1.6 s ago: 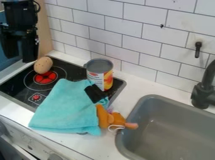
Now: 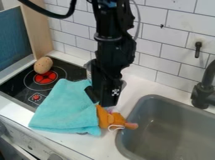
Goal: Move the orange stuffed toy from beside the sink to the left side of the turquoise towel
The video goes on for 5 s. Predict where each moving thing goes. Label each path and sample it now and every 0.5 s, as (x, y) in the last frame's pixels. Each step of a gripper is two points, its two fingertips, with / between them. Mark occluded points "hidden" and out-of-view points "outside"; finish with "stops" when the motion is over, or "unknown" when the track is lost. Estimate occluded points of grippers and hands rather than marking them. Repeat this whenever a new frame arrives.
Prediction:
orange stuffed toy: (112, 118) (112, 118) (113, 118) (114, 119) (116, 120) (106, 94) (60, 73) (28, 75) (9, 81) (11, 93) (12, 100)
black robot gripper: (96, 100)/(109, 106) (108, 109)/(117, 123) (116, 117)/(123, 134) (117, 120)/(123, 135) (119, 124)/(124, 136) (113, 98)/(118, 109) (69, 75)/(73, 85) (36, 76)/(38, 86) (16, 81)/(18, 91) (18, 92)/(20, 102) (19, 99)/(21, 110)

